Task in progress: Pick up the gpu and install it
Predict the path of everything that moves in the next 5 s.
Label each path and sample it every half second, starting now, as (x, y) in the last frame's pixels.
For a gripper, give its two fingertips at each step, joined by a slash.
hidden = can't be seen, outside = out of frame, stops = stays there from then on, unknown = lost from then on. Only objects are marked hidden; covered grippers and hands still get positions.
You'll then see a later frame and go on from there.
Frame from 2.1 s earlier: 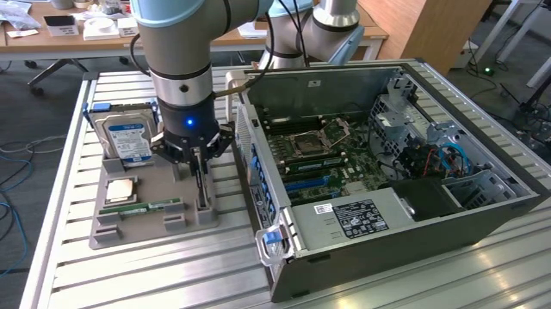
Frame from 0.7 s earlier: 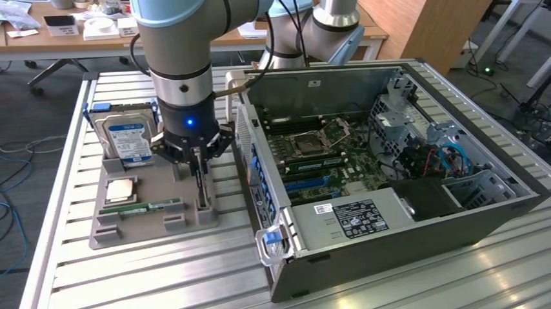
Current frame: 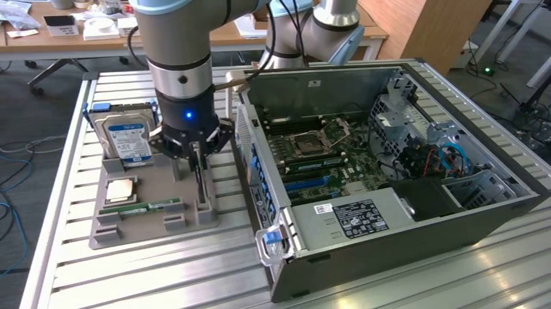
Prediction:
graphics card with black fan: (199, 168) (198, 164) (197, 158) (196, 151) (195, 143) (194, 136) (193, 124) (192, 114) (191, 106) (190, 100) (189, 94)
gripper: (203, 166)/(194, 168) (202, 162)/(193, 164) (202, 158)/(192, 159) (201, 152)/(191, 154) (200, 145)/(190, 147) (199, 134)/(189, 135) (198, 123)/(187, 125) (197, 113)/(185, 115) (196, 106)/(184, 107) (195, 101)/(184, 102) (195, 96)/(183, 97)

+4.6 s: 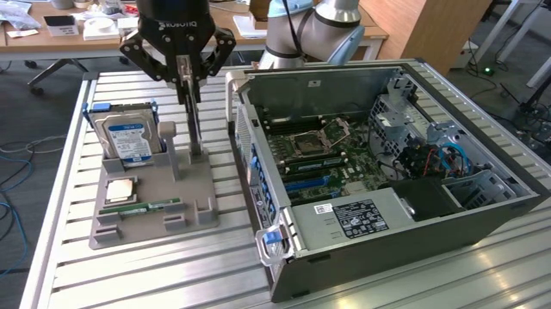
graphics card with black fan: (189, 99) (189, 93) (189, 90) (189, 90) (189, 89) (192, 89) (198, 89) (206, 88) (214, 87) (222, 87) (233, 86)
gripper: (195, 100)/(183, 101) (195, 95)/(183, 96) (194, 91)/(182, 92) (194, 91)/(182, 92) (195, 91)/(183, 92) (197, 91)/(185, 92) (203, 90)/(191, 91) (209, 90)/(198, 91) (217, 89)/(206, 90) (226, 88)/(215, 89) (237, 87)/(226, 88)

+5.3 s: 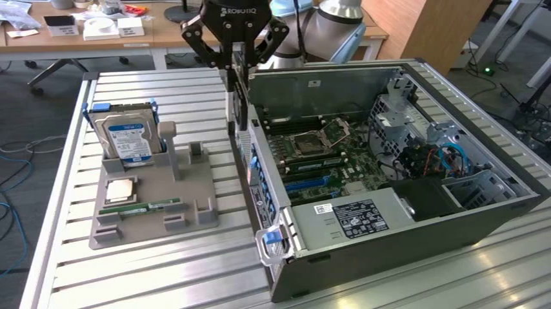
graphics card with black fan: (239, 86) (252, 85) (264, 85) (277, 84) (289, 84) (299, 83) (310, 83) (320, 82) (330, 81) (339, 80) (348, 79)
gripper: (243, 87)/(232, 88) (254, 86)/(243, 87) (265, 85)/(255, 86) (278, 84)/(267, 85) (290, 83)/(280, 84) (303, 82)/(293, 83) (315, 81)/(306, 82) (326, 80)/(317, 81) (335, 79)/(326, 80) (346, 78)/(338, 79) (357, 77)/(348, 78)

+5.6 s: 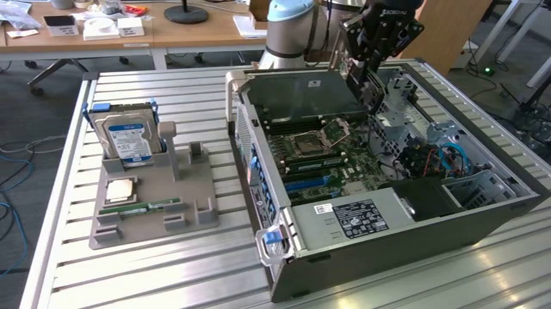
graphics card with black fan: (359, 78) (369, 76) (378, 75) (387, 73) (388, 73) (389, 72) (391, 72) (393, 73) (393, 75) (392, 78) (391, 82)
gripper: (368, 76)/(360, 77) (377, 76)/(369, 76) (386, 75)/(378, 76) (394, 74)/(386, 75) (399, 74)/(391, 75) (399, 74)/(391, 75) (400, 75)/(393, 75) (402, 76)/(394, 77) (403, 77)/(395, 78) (401, 81)/(394, 82) (399, 85)/(392, 86)

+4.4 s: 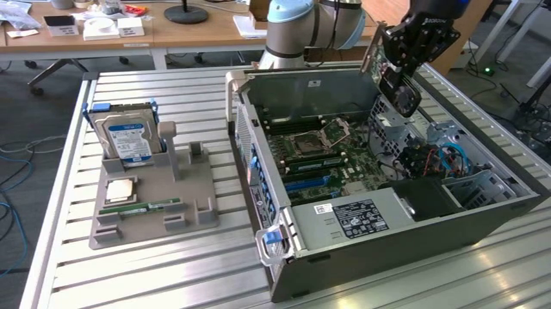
graphics card with black fan: (393, 77) (391, 82) (389, 86) (388, 89) (387, 90) (387, 90) (387, 90) (387, 90) stops
gripper: (402, 80)/(394, 81) (400, 85)/(392, 85) (398, 89)/(390, 90) (396, 93)/(389, 94) stops

